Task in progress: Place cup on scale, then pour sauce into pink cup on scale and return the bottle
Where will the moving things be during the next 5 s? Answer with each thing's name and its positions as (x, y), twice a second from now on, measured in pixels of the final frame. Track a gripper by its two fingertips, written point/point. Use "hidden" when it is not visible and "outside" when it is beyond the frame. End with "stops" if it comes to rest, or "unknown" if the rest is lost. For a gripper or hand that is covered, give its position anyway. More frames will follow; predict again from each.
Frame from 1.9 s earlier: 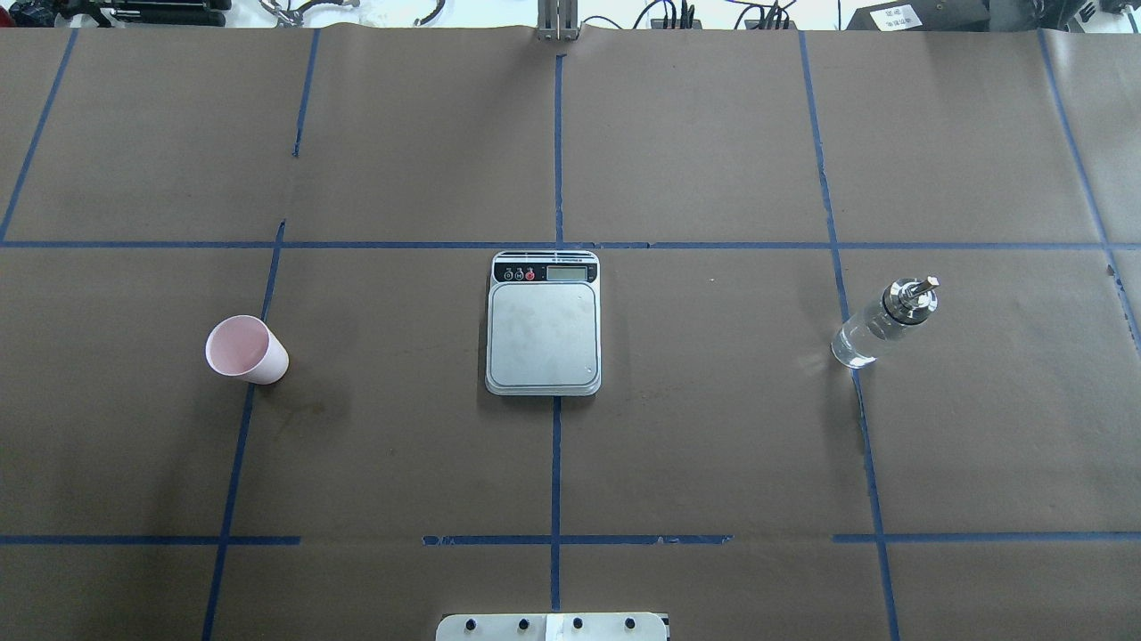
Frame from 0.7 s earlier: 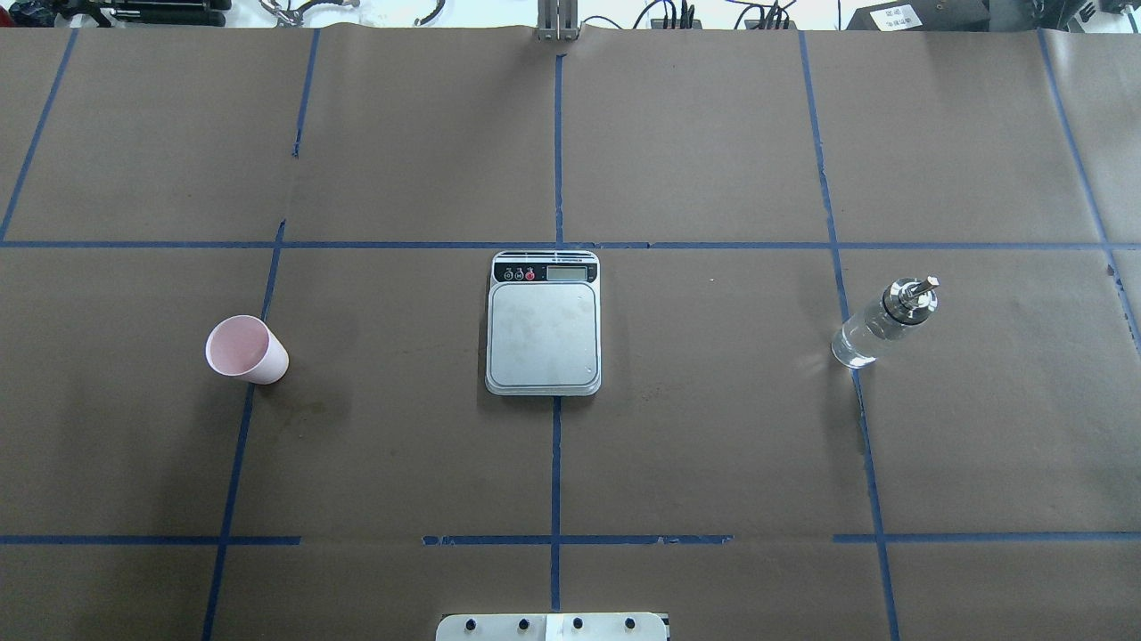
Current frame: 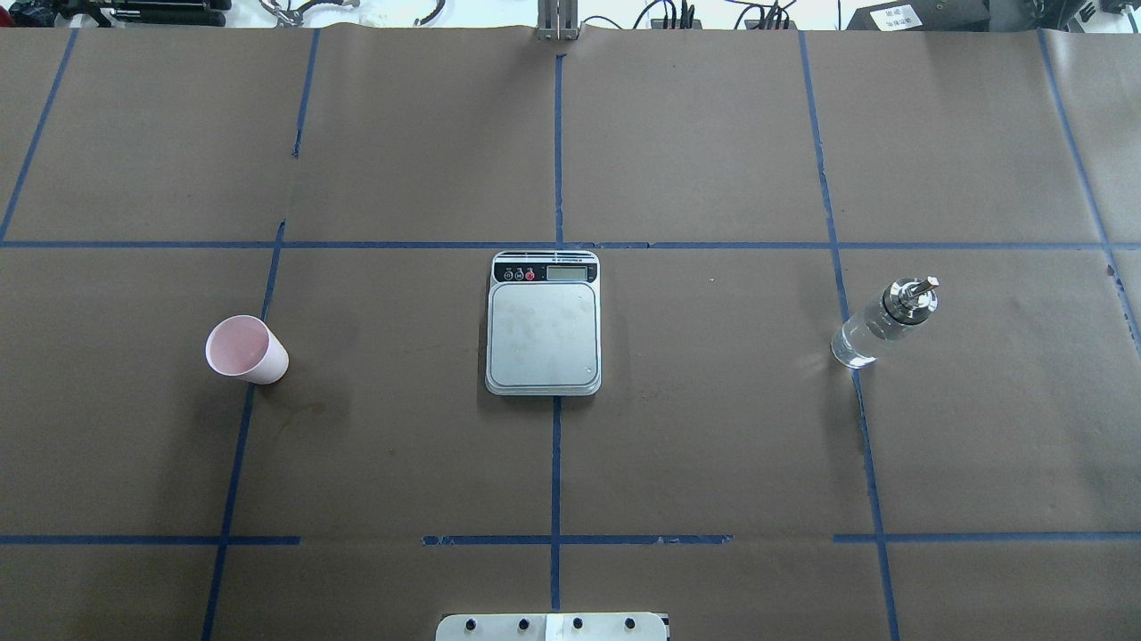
pink cup: (248, 349) (248, 349) (248, 349) (248, 349) (248, 349) (252, 352) (263, 347) (413, 311) (511, 312) (539, 313) (539, 313)
robot's left gripper: outside outside (82, 258)/(126, 257) (163, 312)/(196, 310) (191, 341)/(224, 340) (216, 349)/(220, 349) (232, 343)/(234, 343) (377, 302)/(379, 302) (487, 307)/(489, 307) (505, 306)/(508, 306) (498, 306)/(521, 303)

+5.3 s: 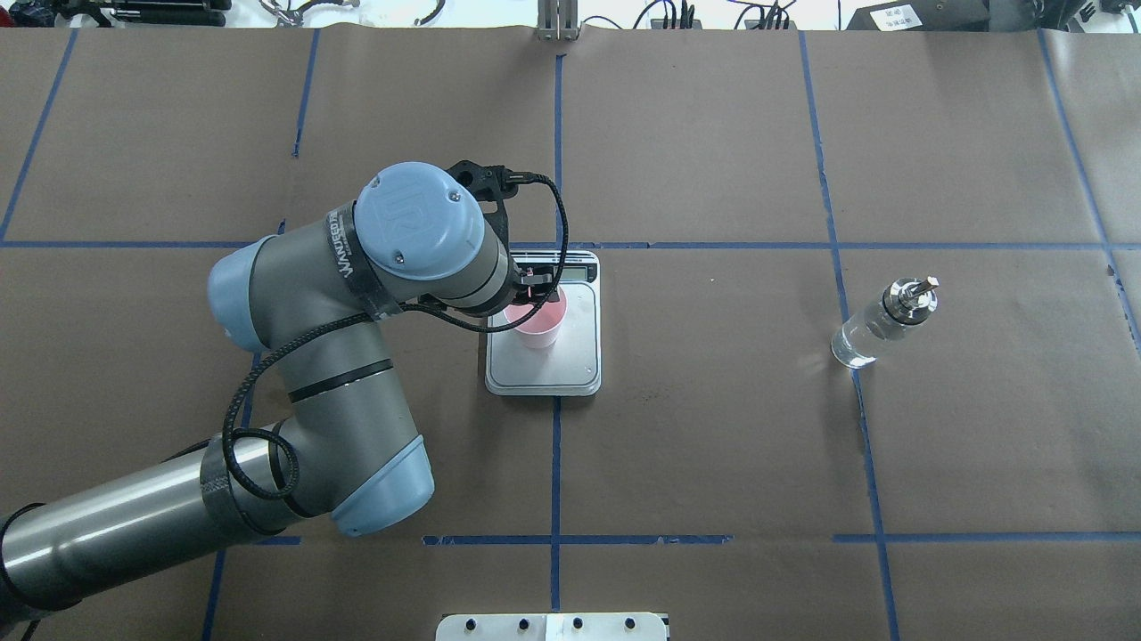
robot's left gripper: (477, 303)/(533, 299) (360, 247)/(436, 259) (88, 148)/(164, 186) outside outside stops
robot's right gripper: outside outside (1060, 230)/(1127, 227) (928, 266)/(1002, 269) (875, 307)/(955, 307) (880, 347)/(960, 345) (867, 346)/(939, 345) (855, 345)/(925, 342) (861, 340)/(932, 336) (848, 330)/(918, 327) (846, 318)/(917, 316)

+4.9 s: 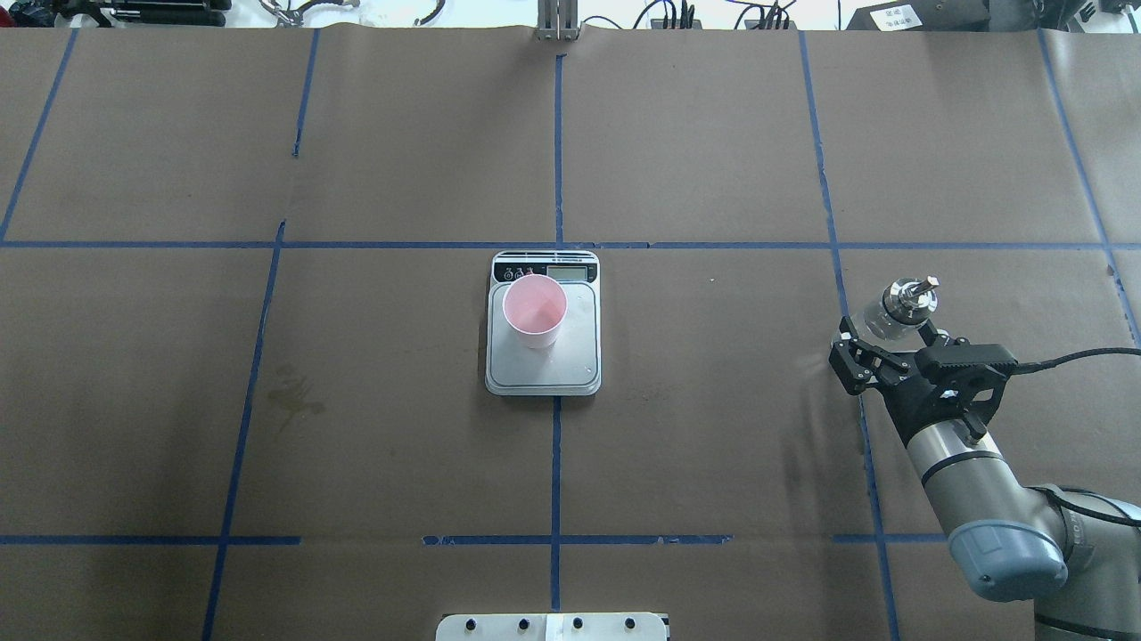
clear glass bottle with metal spout: (884, 322) (884, 322) (880, 317) (862, 294) (842, 270) (790, 250) (735, 230) (699, 237) (666, 244) (661, 250) (665, 254)
robot's right gripper: (846, 319)/(916, 317) (853, 308)/(920, 307) (856, 296)/(905, 296) (848, 279)/(900, 276) (816, 251)/(871, 244) (801, 228)/(857, 217) (721, 218)/(776, 200) (663, 227)/(705, 201) (634, 243)/(662, 216) (632, 252)/(647, 225) (638, 257)/(648, 232)

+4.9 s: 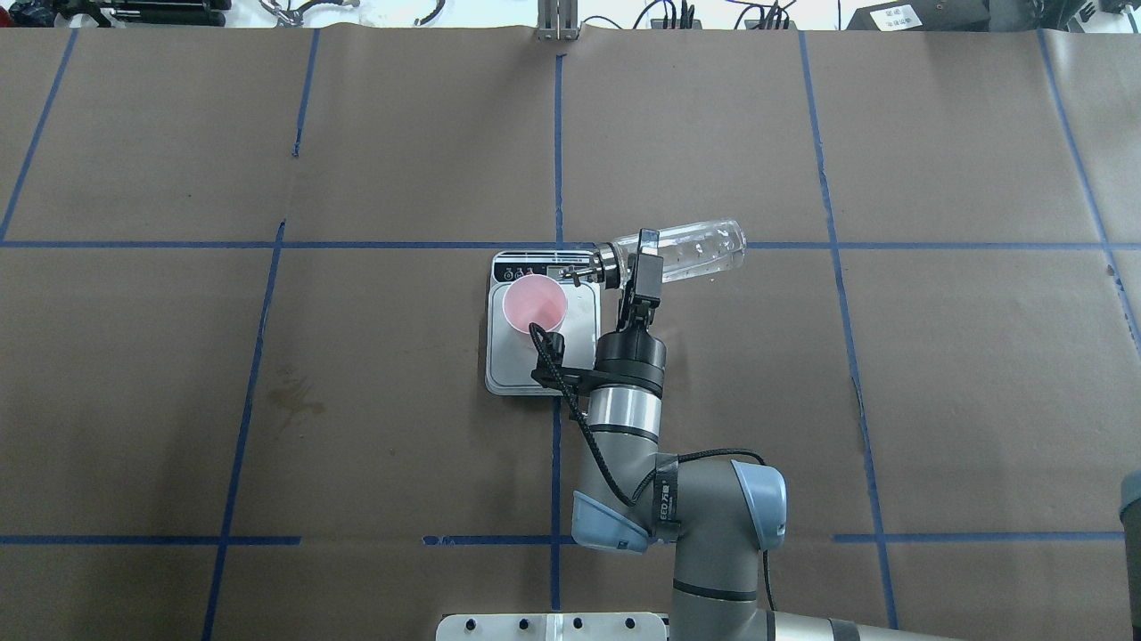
clear glass bottle with metal spout: (665, 255) (665, 253) (665, 253) (666, 254) (667, 255) (667, 255) (666, 254) (660, 262) (639, 278) (633, 274) (681, 262)
robot's right gripper: (638, 257)/(649, 231) (639, 257)/(644, 233) (639, 258)/(640, 235) (640, 260)/(640, 237) (640, 261)/(641, 238) (641, 261)/(641, 238) (640, 259)/(642, 236) (630, 260)/(649, 236) (609, 273)/(650, 253) (594, 259)/(648, 244) (648, 237)/(704, 231)

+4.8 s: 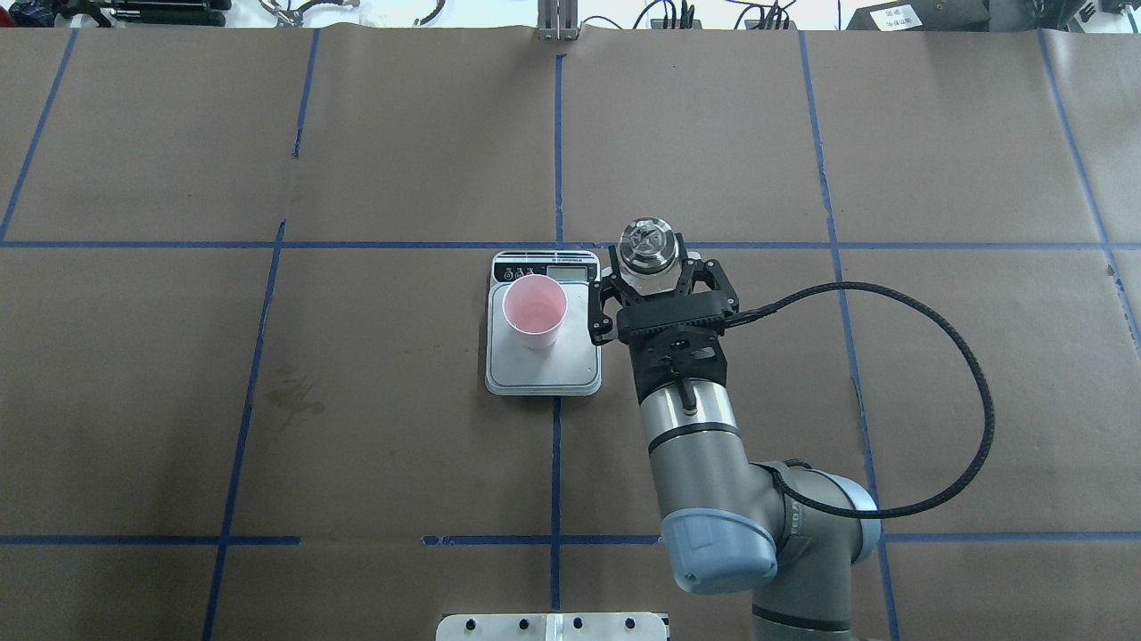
clear glass bottle with metal spout: (647, 265) (730, 258) (802, 266) (824, 279) (837, 289) (841, 295) (845, 300) (846, 302) stops
robot's right gripper: (620, 248)/(677, 238) (697, 234)/(750, 230) (777, 250)/(830, 247) (797, 259)/(849, 259) (814, 269)/(865, 269) (817, 274)/(867, 275) (824, 278)/(875, 279) (825, 279)/(876, 280) (824, 281)/(875, 282) (815, 286)/(886, 287) (814, 290)/(887, 291)

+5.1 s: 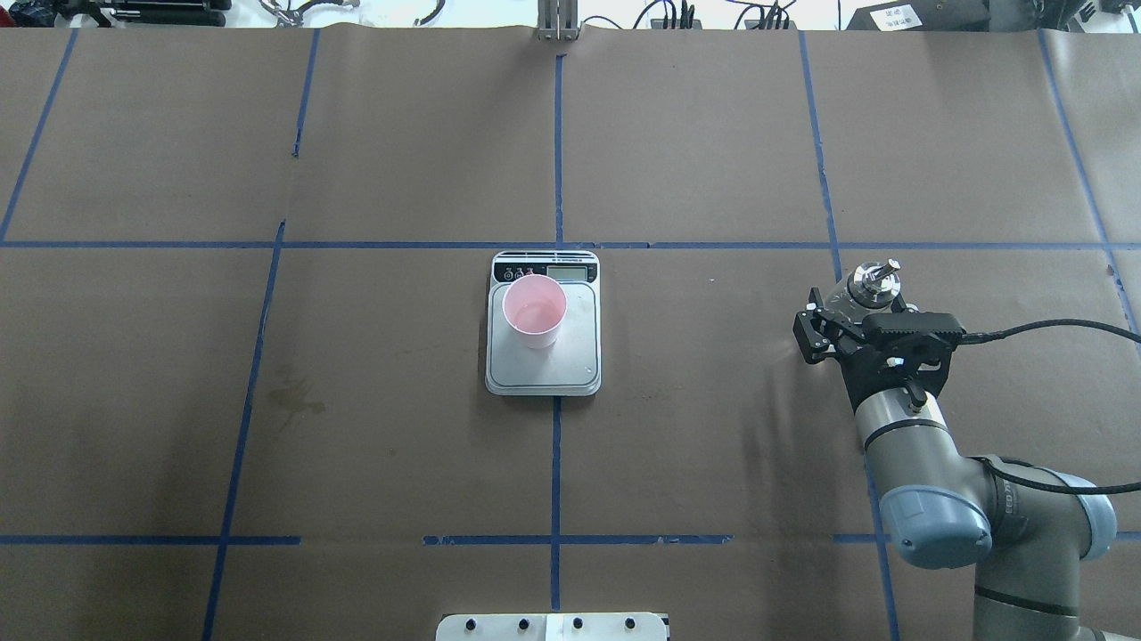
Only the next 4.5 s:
robot's right gripper: (815, 292)/(888, 293) (814, 308)/(887, 307) (817, 336)/(891, 333) (882, 349)/(955, 348) (913, 337)/(989, 332) (973, 284)/(1058, 266) (1058, 236)/outside outside outside outside

